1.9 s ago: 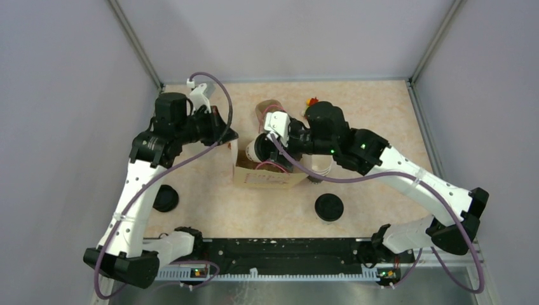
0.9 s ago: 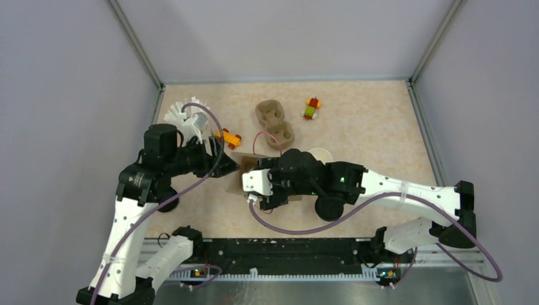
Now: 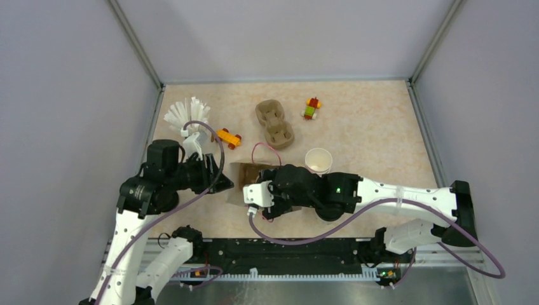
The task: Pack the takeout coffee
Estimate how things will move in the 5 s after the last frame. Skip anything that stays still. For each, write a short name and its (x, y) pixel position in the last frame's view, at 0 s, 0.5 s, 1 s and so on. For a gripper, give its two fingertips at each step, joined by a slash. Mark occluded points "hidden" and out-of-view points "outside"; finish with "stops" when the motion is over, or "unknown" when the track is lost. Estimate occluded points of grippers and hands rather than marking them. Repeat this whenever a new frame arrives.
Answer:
robot's right gripper: (270, 199)/(268, 175) (272, 200)/(270, 177) (265, 198)/(262, 176) (259, 196)/(253, 174) (256, 195)/(249, 175) (258, 192)/(252, 172) (252, 185)/(246, 164) (252, 190)/(244, 169) (265, 196)/(258, 175) (259, 195)/(255, 173) (254, 194)/(251, 173)

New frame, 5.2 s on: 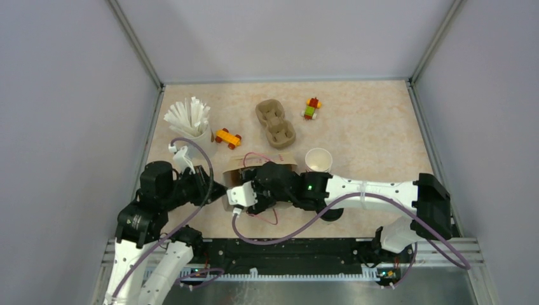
robot's right gripper: (254, 194)/(250, 172) (253, 190)/(245, 170) (264, 187)/(255, 168) (276, 185)/(267, 166) (263, 185)/(253, 167) (254, 186)/(243, 168) (252, 187)/(241, 169) (252, 187)/(242, 169) (259, 185)/(249, 167) (262, 184)/(253, 165) (275, 187)/(266, 168)

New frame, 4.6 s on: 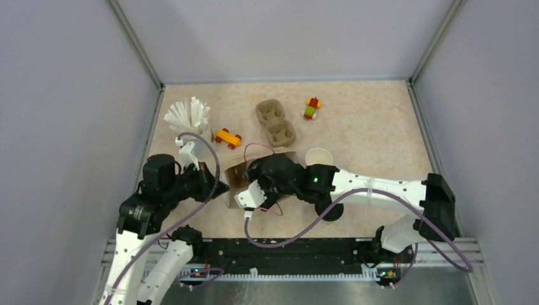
white coffee cup with black lid: (257, 173) (267, 174) (264, 175) (266, 174) (270, 173) (274, 172) stops
robot's left gripper: (229, 186)/(229, 186) (226, 189)/(233, 189) (227, 195)/(232, 194) (230, 184)/(230, 184) (235, 189)/(235, 189) (236, 191)/(236, 191) stops
robot's right gripper: (264, 184)/(255, 165) (273, 187)/(266, 167) (266, 190)/(260, 170) (274, 186)/(267, 167) (278, 178)/(272, 159) (280, 179)/(273, 161) (285, 182)/(276, 163) (283, 179)/(275, 161) stops

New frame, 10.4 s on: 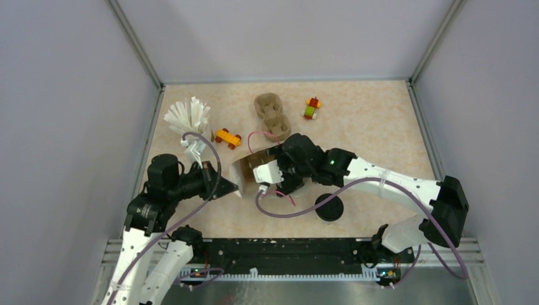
paper bag with pink handles: (269, 174) (268, 173) (265, 172) (261, 172) (256, 173) (254, 169) stops
robot's left gripper: (238, 186)/(238, 186) (237, 188)/(237, 188) (237, 188)/(237, 188) (236, 190)/(236, 190) (232, 183)/(234, 182) (214, 165)/(232, 163) (197, 145)/(219, 148) (212, 145)/(231, 147) (215, 124)/(235, 129) (287, 142)/(308, 158) (318, 172)/(336, 192)
robot's right gripper: (284, 178)/(277, 152) (283, 178)/(278, 154) (283, 176)/(280, 155) (278, 168)/(278, 147) (278, 152)/(284, 131) (284, 136)/(301, 117) (304, 146)/(332, 141) (350, 184)/(372, 192) (345, 189)/(367, 194) (348, 178)/(376, 185) (391, 156)/(409, 171)

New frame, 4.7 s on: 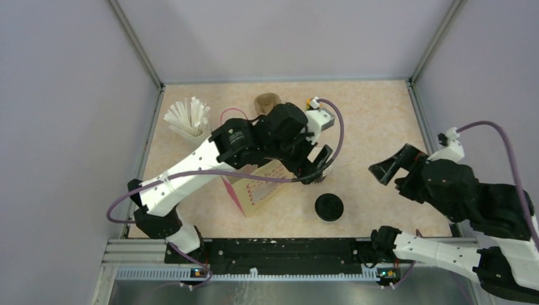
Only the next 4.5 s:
black-lidded coffee cup: (328, 207) (328, 207) (328, 207) (328, 207) (328, 207) (328, 208) (328, 209) (328, 209) (326, 209) (332, 185)
robot's left gripper: (301, 155)/(320, 175) (323, 188)/(339, 210) (323, 194)/(338, 215) (324, 197)/(338, 218) (323, 197)/(337, 219) (323, 195)/(336, 219) (324, 194)/(336, 218) (325, 197)/(336, 219) (322, 197)/(333, 218) (314, 179)/(330, 200)
robot's right gripper: (371, 166)/(395, 178) (408, 152)/(423, 169) (409, 153)/(424, 170) (403, 151)/(422, 165) (404, 151)/(423, 164) (404, 151)/(423, 164) (408, 151)/(426, 165) (408, 151)/(426, 165) (404, 152)/(423, 165) (379, 152)/(402, 161)

